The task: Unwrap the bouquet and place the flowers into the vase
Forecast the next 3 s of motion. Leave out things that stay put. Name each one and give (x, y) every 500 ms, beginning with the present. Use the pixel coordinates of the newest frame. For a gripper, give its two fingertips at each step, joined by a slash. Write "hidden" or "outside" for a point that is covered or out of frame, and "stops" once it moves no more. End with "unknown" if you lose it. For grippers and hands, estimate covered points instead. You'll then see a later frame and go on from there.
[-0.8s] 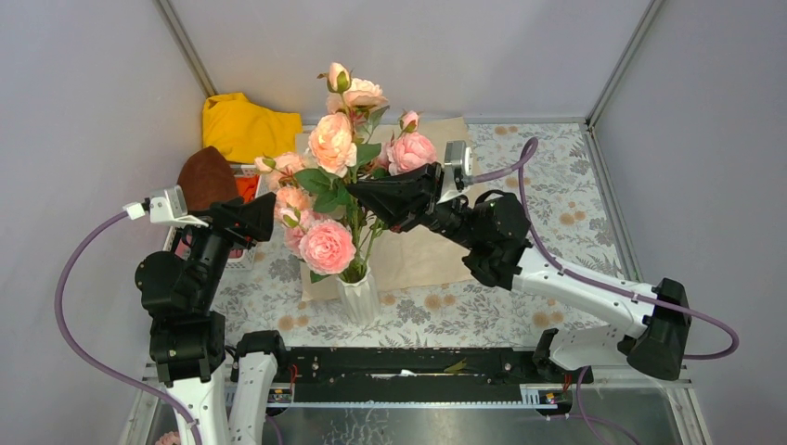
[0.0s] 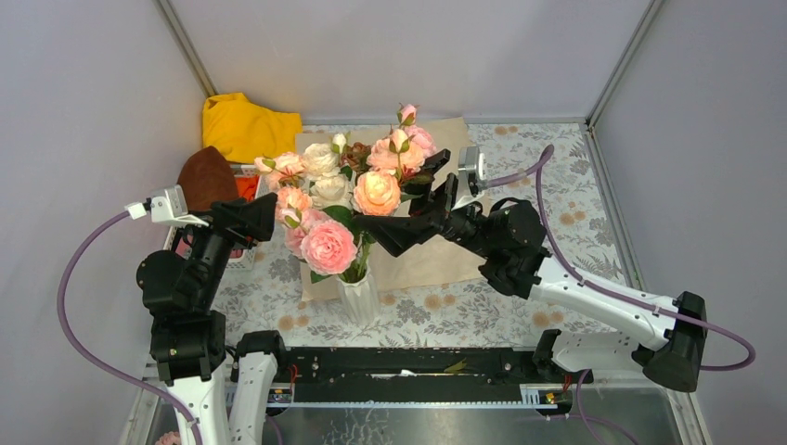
peach rose stem: (380, 187) (386, 205) (392, 223) (381, 229) stops
robot's right gripper: (355, 214)/(369, 171) (375, 228)/(388, 184) (380, 232)/(394, 189) (411, 217)/(436, 180) (438, 197)/(471, 173) (471, 187)/(506, 171) (487, 182)/(523, 171)

